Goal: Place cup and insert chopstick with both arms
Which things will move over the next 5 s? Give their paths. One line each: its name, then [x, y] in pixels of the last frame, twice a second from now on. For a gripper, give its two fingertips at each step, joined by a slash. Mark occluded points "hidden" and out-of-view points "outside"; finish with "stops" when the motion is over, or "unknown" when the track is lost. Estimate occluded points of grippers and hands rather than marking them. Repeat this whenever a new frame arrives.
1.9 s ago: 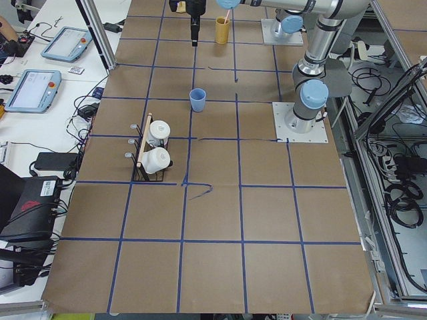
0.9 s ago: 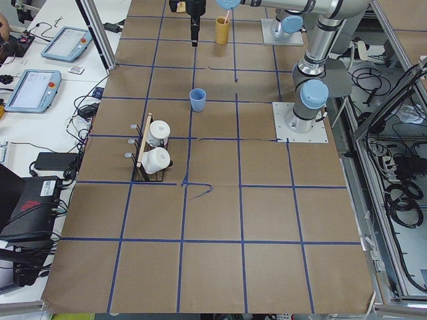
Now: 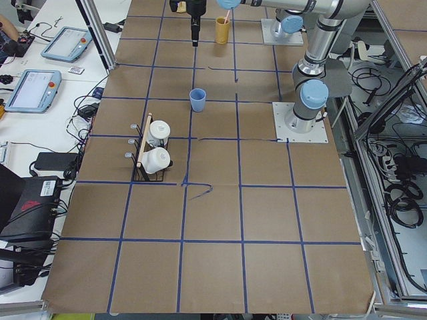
robot's left gripper: [195, 47]/[196, 34] [195, 47]/[196, 34] [195, 47]/[196, 34] [195, 47]/[196, 34] [195, 47]/[196, 34] [195, 47]/[196, 34] [199, 56]/[199, 43] [201, 79]/[201, 67] [202, 91]/[203, 78] [197, 94]/[199, 81] [198, 95]/[199, 85]
robot's right gripper: outside outside outside outside outside outside outside [223, 6]/[212, 0] [228, 12]/[217, 6] [233, 12]/[222, 7] [234, 12]/[224, 8]

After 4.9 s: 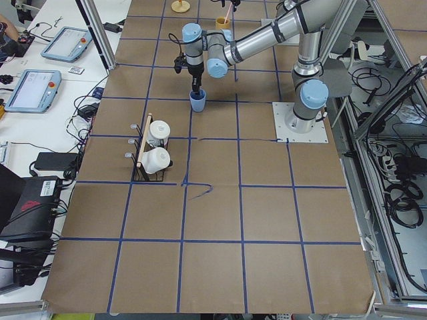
light blue cup: [197, 100] [196, 99] [192, 92] [190, 81] [191, 69] [191, 58] stops
pink chopstick: [226, 19] [226, 19] [226, 18] hidden hidden hidden hidden hidden hidden hidden [194, 17]
robot's left gripper: [197, 96]/[199, 85] [198, 92]/[198, 90] [194, 87]/[194, 87] [188, 68]/[188, 67] [190, 56]/[190, 55] [191, 51]/[191, 50] [191, 52]/[191, 52] [184, 47]/[184, 38] [189, 40]/[190, 26] [202, 44]/[203, 30] [204, 47]/[205, 33]
robot's right gripper: [234, 12]/[224, 8] [235, 13]/[226, 10] [233, 13]/[228, 11] [232, 13]/[229, 11] [231, 12]/[230, 12] [231, 11]/[230, 10] [229, 2]/[228, 2] outside outside outside [202, 3]/[201, 2]

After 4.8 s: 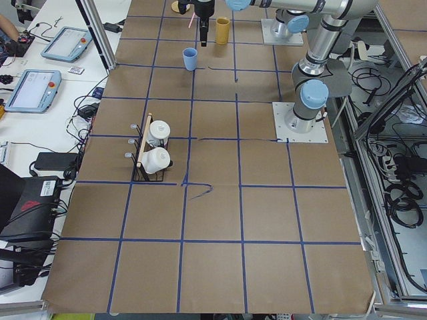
pink chopstick: [194, 13] [194, 22] [194, 30] [193, 38] [192, 45] stops
robot's right gripper: outside [200, 14]/[199, 14] [200, 22]/[199, 21] [201, 26]/[200, 25] [200, 31]/[199, 31] [199, 36]/[198, 36] [199, 37]/[196, 34] [193, 28]/[187, 22] outside outside outside

